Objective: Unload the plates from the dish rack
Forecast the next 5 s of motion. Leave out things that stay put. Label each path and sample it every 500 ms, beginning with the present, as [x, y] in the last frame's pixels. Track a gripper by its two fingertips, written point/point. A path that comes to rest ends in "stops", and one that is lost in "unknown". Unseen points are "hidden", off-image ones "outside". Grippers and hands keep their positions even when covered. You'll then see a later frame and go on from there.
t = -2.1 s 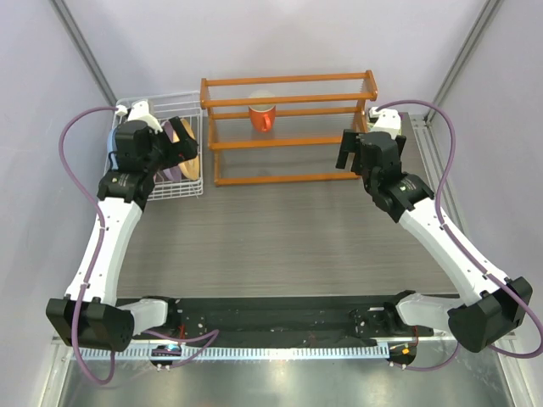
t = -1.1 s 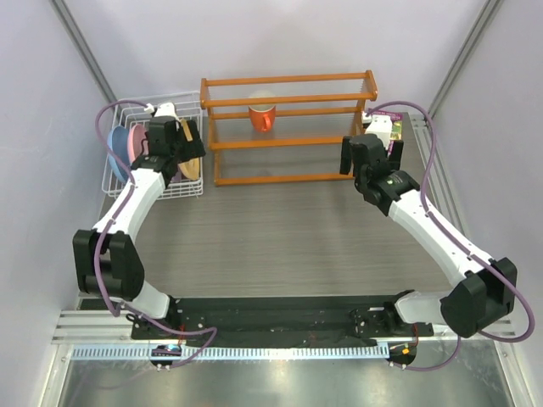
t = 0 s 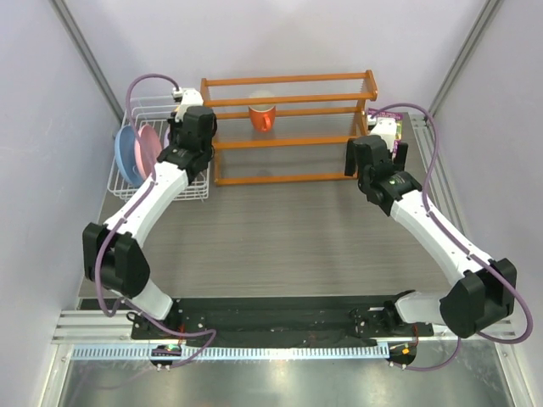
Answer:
yellow plate: hidden [201, 140] [236, 187] [256, 196] [270, 201] [288, 213] [296, 227] stops
purple plate: [176, 153] [176, 153] [176, 153] [176, 153] [176, 153] [176, 153] [176, 153] [176, 153] hidden hidden [163, 126]
robot's left gripper: [172, 135]/[172, 135] [166, 145]/[167, 145] [205, 195]/[205, 195] [223, 196]/[223, 196] [212, 198]/[241, 193] [170, 188]/[203, 181] [140, 183]/[171, 171] [148, 157]/[176, 148] [164, 150]/[167, 150] [162, 139]/[164, 139] [155, 131]/[157, 130]
robot's right gripper: [358, 163]/[391, 166] [331, 166]/[361, 168] [298, 179]/[322, 180] [285, 191]/[306, 192] [301, 197]/[302, 197] [321, 218]/[321, 218] [324, 225]/[330, 226] [330, 218]/[348, 219] [337, 213]/[355, 215] stops

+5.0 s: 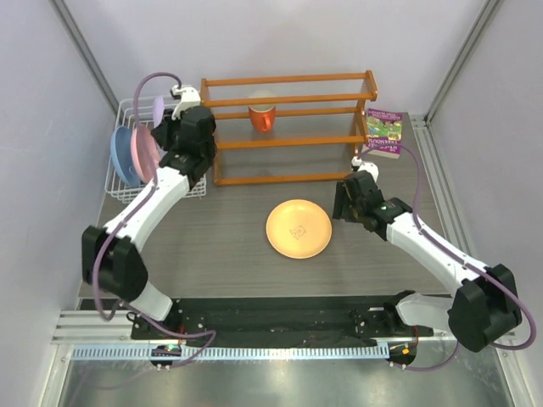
purple plate: [160, 125] [219, 156] [256, 193] [268, 200] [281, 206] [298, 218] [300, 226] stops
robot's left gripper: [155, 131]/[157, 130] [205, 171]/[208, 170] [234, 194]/[236, 194] [240, 205]/[242, 205] [225, 205]/[249, 199] [175, 198]/[206, 190] [163, 192]/[195, 183] [147, 176]/[179, 166] [123, 157]/[151, 148] [120, 161]/[138, 155] [129, 159]/[129, 159]
robot's right gripper: [336, 210]/[355, 212] [310, 187]/[328, 189] [291, 187]/[307, 189] [291, 198]/[292, 198] [317, 201]/[317, 201] [331, 216]/[332, 216] [327, 222]/[334, 223] [330, 215]/[351, 217] [340, 207]/[362, 210] [346, 208]/[365, 211] [346, 209]/[365, 212]

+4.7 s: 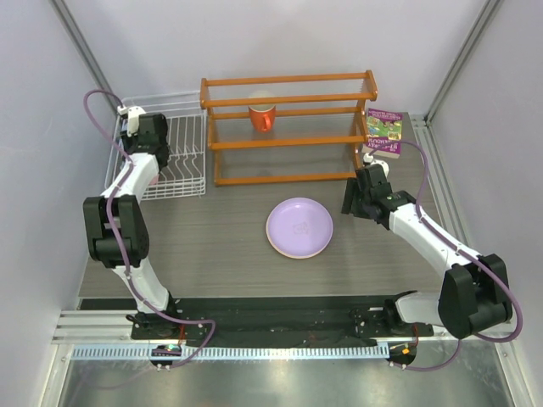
pink plate: [145, 154] [143, 154] [142, 156] [144, 161] [148, 158] [151, 141] [147, 130] [199, 150] [247, 179] [267, 199] [278, 206]
blue plate: [130, 154] [130, 150] [133, 131] [154, 133] [172, 139] stops
white wire dish rack: [157, 147] [157, 147] [154, 149] [156, 155] [162, 158] [169, 155] stops
robot's left gripper: [127, 158]/[131, 156] [127, 158]/[128, 157] [123, 157]/[124, 156] [122, 162]/[123, 161] [134, 165]/[135, 164] [146, 149]/[148, 149] [137, 138]/[139, 138] [173, 148]/[175, 148] [222, 195]/[223, 194] [241, 208]/[243, 208] [241, 210]/[248, 209]
robot's right gripper: [346, 208]/[364, 211] [345, 211]/[365, 214] [345, 212]/[366, 215] [346, 213]/[366, 217] [346, 215]/[366, 218] [346, 216]/[366, 219] [346, 216]/[366, 219] [333, 199]/[353, 202] [302, 194]/[319, 195] [294, 194]/[306, 195] [299, 202]/[299, 202]

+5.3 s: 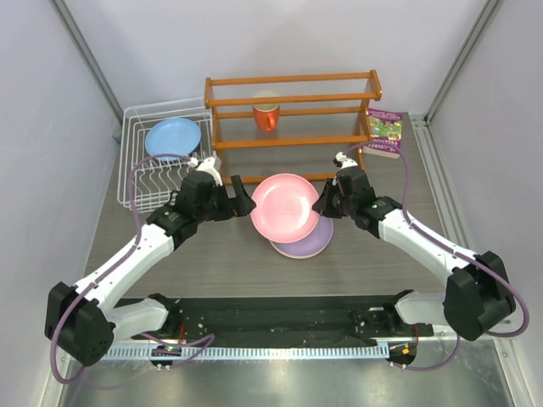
pink plate: [285, 208] [298, 216] [302, 224] stops
robot's left gripper: [228, 208]/[254, 203] [178, 195]/[210, 188] [152, 183]/[182, 171] [130, 142]/[152, 126] [147, 139]/[163, 125] [143, 145]/[157, 132] [147, 157]/[161, 145] [154, 153]/[154, 153] [151, 147]/[151, 147] [136, 134]/[136, 134] [145, 145]/[145, 145]
robot's right gripper: [316, 207]/[316, 207] [333, 215]/[334, 215] [323, 220]/[337, 222] [329, 202]/[349, 204] [332, 198]/[351, 201] [333, 196]/[352, 199] [333, 196]/[352, 199] [333, 199]/[351, 202] [333, 199]/[351, 202] [333, 197]/[352, 200] [330, 184]/[348, 187]

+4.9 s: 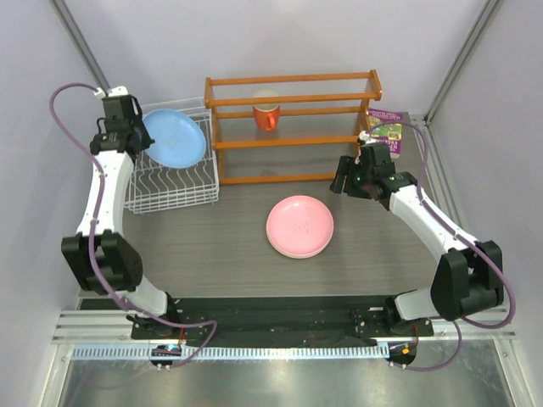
blue plate: [173, 138] [193, 169] [217, 190] [242, 204] [270, 209] [298, 215] [305, 223] stops
robot's left gripper: [142, 142]/[142, 142] [155, 172]/[155, 171] [190, 203]/[190, 203] [208, 202]/[209, 202] [204, 205]/[223, 201] [191, 206]/[220, 200] [186, 207]/[216, 201] [188, 208]/[218, 202] [185, 198]/[216, 193] [180, 182]/[212, 179] unknown
robot's right gripper: [332, 187]/[350, 191] [301, 186]/[318, 187] [278, 192]/[294, 192] [268, 200]/[284, 200] [285, 199]/[287, 199] [329, 211]/[330, 211] [333, 218]/[336, 218] [322, 214]/[344, 216] [359, 188]/[391, 197] [376, 200]/[407, 210] unknown

